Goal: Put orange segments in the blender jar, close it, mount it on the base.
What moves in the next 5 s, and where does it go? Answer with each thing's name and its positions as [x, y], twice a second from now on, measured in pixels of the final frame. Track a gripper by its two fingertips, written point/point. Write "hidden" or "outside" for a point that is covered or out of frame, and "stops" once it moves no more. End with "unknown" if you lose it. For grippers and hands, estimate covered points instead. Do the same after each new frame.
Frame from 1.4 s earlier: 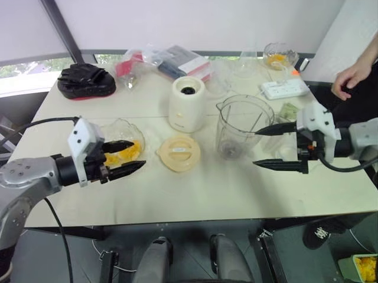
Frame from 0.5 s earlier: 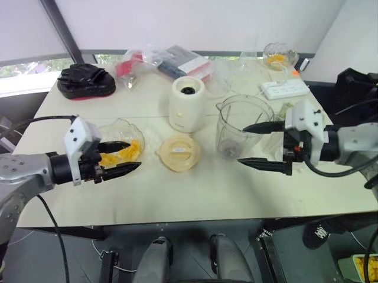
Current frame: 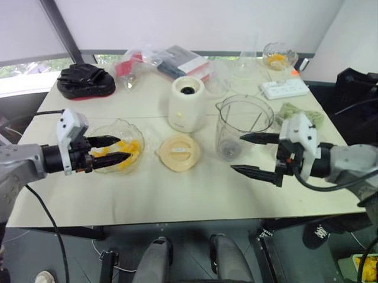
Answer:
orange segment: [123, 148] [123, 148] [123, 148] [123, 148] [124, 147] [125, 139] [126, 111] [191, 83] [242, 91] [238, 120] [230, 137]
left gripper: [120, 139]/[131, 154] [120, 142]/[130, 156] [120, 145]/[129, 158] [120, 147]/[129, 159] [127, 151]/[117, 162] [130, 139]/[130, 142] [131, 113]/[132, 116] [193, 86]/[195, 89] [241, 93]/[245, 98] [235, 102]/[241, 120] [205, 110]/[209, 132]
right gripper: [239, 137]/[230, 166] [237, 143]/[227, 171] [235, 148]/[223, 175] [234, 149]/[221, 176] [231, 150]/[219, 177] [230, 151]/[217, 178] [229, 150]/[217, 176] [235, 152]/[219, 176] [252, 158]/[230, 178] [276, 162]/[249, 177] [309, 167]/[279, 175]

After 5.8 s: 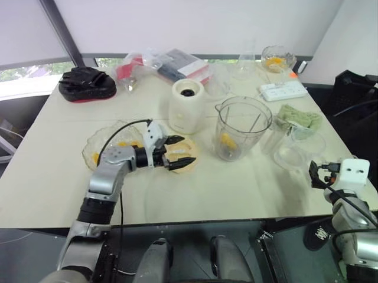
translucent measuring cup: [301, 147] [302, 147] [302, 147] [304, 145] [308, 141] [312, 137] [324, 97] [319, 69] [288, 76] [283, 82] [278, 87]
left gripper: [185, 138]/[196, 159] [183, 138]/[195, 158] [183, 138]/[195, 158] [183, 138]/[194, 159] [182, 137]/[193, 158] [180, 136]/[192, 157] [178, 133]/[192, 154] [174, 131]/[189, 150] [169, 129]/[187, 146] stops
right gripper: [340, 159]/[312, 160] [332, 156]/[315, 157] [328, 155]/[319, 155] [328, 151]/[323, 151] [331, 144]/[327, 145] [335, 138]/[331, 138] [359, 86]/[354, 88] [359, 47]/[354, 49] [325, 45]/[320, 48] [314, 52]/[309, 55] [304, 60]/[299, 63]

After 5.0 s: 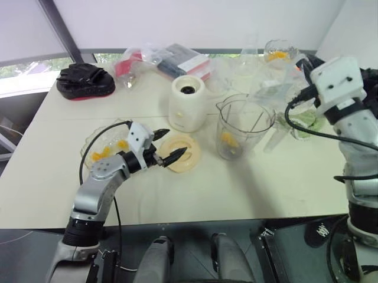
translucent measuring cup: [278, 87] [289, 92] [302, 97] [329, 106] [324, 124] [316, 139] [317, 145] stops
left gripper: [170, 130]/[187, 148] [171, 131]/[188, 148] [174, 131]/[190, 149] [177, 129]/[192, 148] [176, 129]/[191, 149] [175, 130]/[190, 150] [175, 130]/[190, 150] [176, 131]/[190, 150] [177, 137]/[187, 153] [179, 144]/[183, 156] [180, 147]/[182, 158]
right gripper: [304, 60]/[299, 63] [322, 67]/[317, 69] [342, 76]/[337, 78] [364, 100]/[360, 101] [354, 123]/[350, 124] [343, 142]/[337, 143] [345, 159]/[332, 156] [348, 168]/[322, 161] [314, 158]/[289, 163] [280, 149]/[256, 166] [260, 143]/[237, 166]

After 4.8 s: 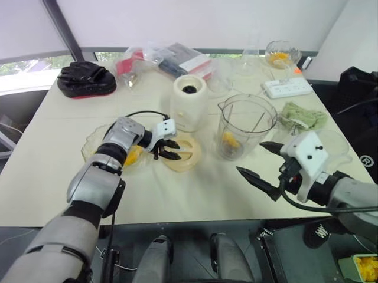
orange segment: [228, 140] [228, 140] [228, 140] [228, 140] [228, 140] [228, 140] [228, 140] [227, 140] [214, 143] [203, 147] [197, 149]
pale yellow blender lid: [179, 153] [179, 153] [179, 154] [182, 152] [188, 143] [187, 138] [186, 134] [172, 83] [189, 91] [202, 106] [206, 113]
clear blender jar: [243, 127] [243, 127] [243, 127] [243, 127] [243, 127] [243, 127] [242, 127] [239, 126] [224, 129] [210, 134] [204, 136]
left gripper: [180, 147]/[181, 158] [182, 146]/[184, 157] [183, 146]/[185, 156] [184, 146]/[186, 152] [190, 137]/[192, 144] [188, 131]/[191, 139] [189, 127]/[191, 135] [174, 72]/[178, 84] [192, 81]/[194, 92] [207, 99]/[207, 109] [212, 107]/[211, 117]
right gripper: [259, 143]/[236, 167] [261, 143]/[237, 165] [266, 144]/[240, 164] [279, 146]/[250, 158] [287, 141]/[258, 144] [286, 133]/[263, 136] [276, 128]/[270, 129] [273, 122]/[269, 123] [259, 123]/[255, 124] [247, 126]/[243, 126] [242, 127]/[238, 127]

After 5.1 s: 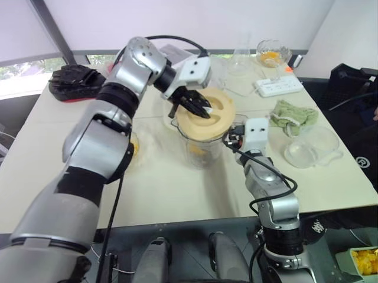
orange segment: [197, 149] [197, 149] [196, 150] [197, 151] [198, 153] [199, 152] [199, 152] [201, 143] [206, 123] [201, 129] [201, 138]
pale yellow blender lid: [206, 114] [204, 121] [203, 123] [203, 125] [203, 127] [204, 123] [202, 121] [207, 110] [222, 87] [217, 97] [209, 110]
clear blender jar: [204, 136] [204, 136] [204, 136] [204, 138] [204, 140] [205, 140] [203, 139] [207, 129] [219, 106] [213, 115] [209, 125]
left gripper: [211, 108]/[210, 117] [209, 115]/[208, 125] [209, 117]/[207, 127] [209, 119]/[207, 129] [209, 120]/[208, 130] [209, 115]/[210, 124] [204, 112]/[208, 123] [190, 108]/[197, 122] [165, 106]/[175, 119] [164, 125]/[175, 139] [161, 119]/[174, 133]
right gripper: [242, 127]/[237, 127] [242, 127]/[238, 128] [241, 128]/[237, 129] [241, 130]/[237, 131] [241, 131]/[236, 132] [241, 129]/[237, 129] [240, 126]/[236, 127] [247, 119]/[243, 119] [266, 102]/[261, 103] [256, 113]/[252, 113] [249, 117]/[242, 118]

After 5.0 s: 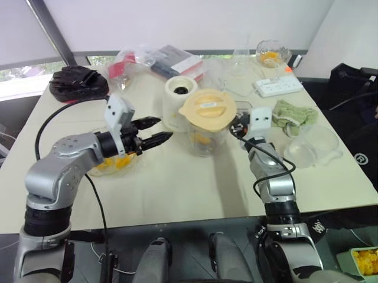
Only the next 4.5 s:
orange segment: [201, 138] [202, 138] [202, 138] [203, 138] [214, 111] [211, 74] [193, 60] [176, 66] [178, 68] [180, 77]
pale yellow blender lid: [209, 110] [212, 110] [213, 109] [214, 108] [231, 76] [225, 25] [201, 5] [177, 12] [180, 15] [182, 27]
clear blender jar: [209, 125] [211, 125] [212, 125] [213, 124] [227, 95] [222, 55] [201, 41] [179, 48] [182, 50] [184, 58]
left gripper: [161, 119]/[174, 133] [163, 119]/[175, 133] [165, 120]/[177, 134] [165, 119]/[178, 133] [166, 121]/[179, 134] [157, 119]/[173, 131] [151, 121]/[168, 132] [148, 124]/[166, 135] [147, 127]/[164, 138] [148, 124]/[165, 136]
right gripper: [249, 117]/[242, 118] [263, 121]/[236, 123] [261, 121]/[240, 122] [253, 120]/[246, 120] [272, 93]/[267, 94] [276, 39]/[271, 40] [252, 20]/[248, 21] [223, 31]/[218, 31] [225, 33]/[221, 33] [227, 44]/[222, 45]

